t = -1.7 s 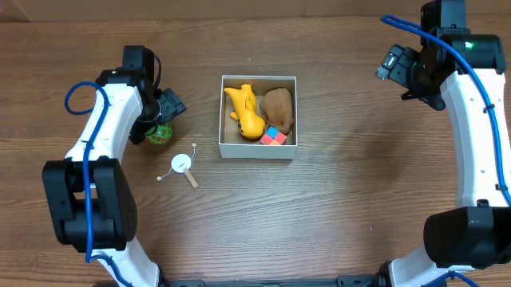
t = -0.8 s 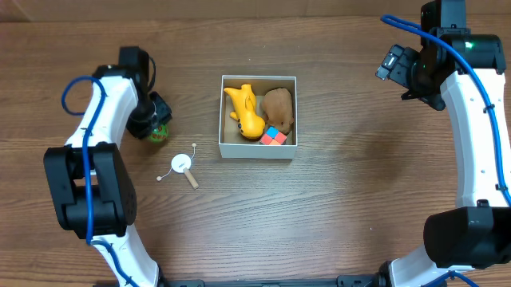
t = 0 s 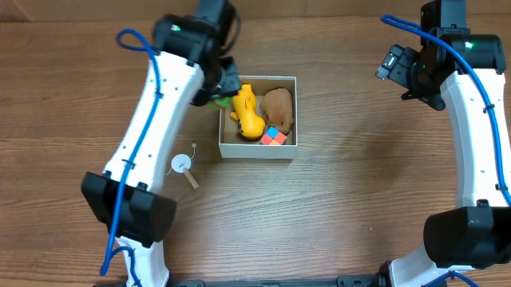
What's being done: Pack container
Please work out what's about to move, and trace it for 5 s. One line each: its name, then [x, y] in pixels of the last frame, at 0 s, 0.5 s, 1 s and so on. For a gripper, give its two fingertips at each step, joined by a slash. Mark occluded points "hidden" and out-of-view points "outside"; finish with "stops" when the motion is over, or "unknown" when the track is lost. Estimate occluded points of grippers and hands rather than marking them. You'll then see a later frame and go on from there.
green patterned ball: [220, 96] [235, 120] [237, 130] [235, 136] stops
robot's left gripper: [210, 96]/[228, 91] [227, 116]/[245, 113] [223, 124]/[253, 121] [223, 125]/[253, 122] [235, 126]/[235, 126] [236, 135]/[236, 135] [235, 137]/[235, 137] [233, 105]/[234, 105] [207, 117]/[214, 116] [176, 172]/[207, 164] [177, 194]/[202, 178]

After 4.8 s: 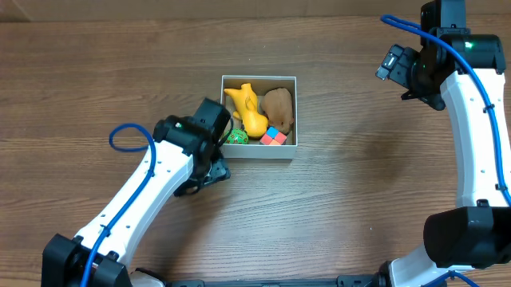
white rattle drum with wooden handle: hidden [183, 167] [183, 167] [183, 167] [183, 167] [183, 167] hidden hidden hidden hidden [259, 105]
robot's left gripper: [186, 187]/[215, 176] [180, 190]/[199, 175] [180, 184]/[197, 169] [187, 186]/[201, 174] [190, 183]/[198, 177] [189, 182]/[192, 180] [189, 156]/[191, 155] [194, 95]/[197, 94] [251, 97]/[254, 97] [258, 106]/[260, 105] [252, 112]/[264, 111]

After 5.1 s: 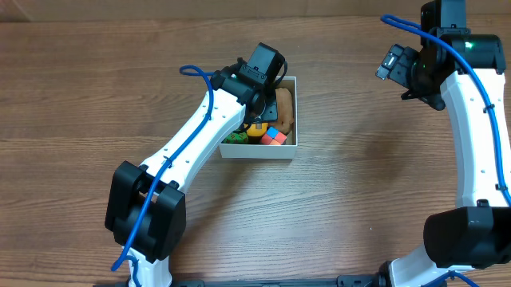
robot's left gripper: [248, 114]/[268, 112] [207, 84]/[240, 77] [93, 82]/[131, 54] stops
robot's right gripper: [387, 73]/[427, 94] [387, 73]/[427, 94] [387, 73]/[427, 94] [387, 73]/[427, 94] [387, 73]/[427, 94] [400, 42]/[448, 64] [438, 152]/[479, 157] [385, 149]/[426, 148] [368, 161]/[412, 155] [364, 163]/[406, 157] [360, 164]/[401, 160]

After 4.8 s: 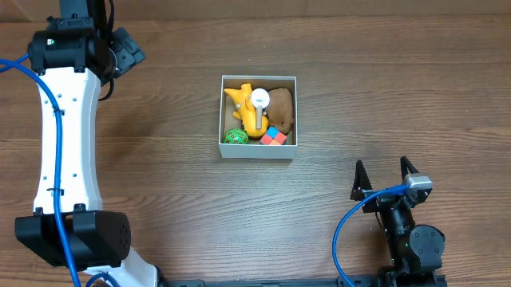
robot's left gripper: [91, 82]/[128, 55] [91, 82]/[128, 55] [91, 82]/[128, 55] [91, 82]/[128, 55] [32, 87]/[76, 45] outside/[44, 221] [70, 186]/[98, 162] [100, 166]/[130, 150] [112, 165]/[154, 157] [116, 166]/[162, 163] [117, 167]/[163, 164]

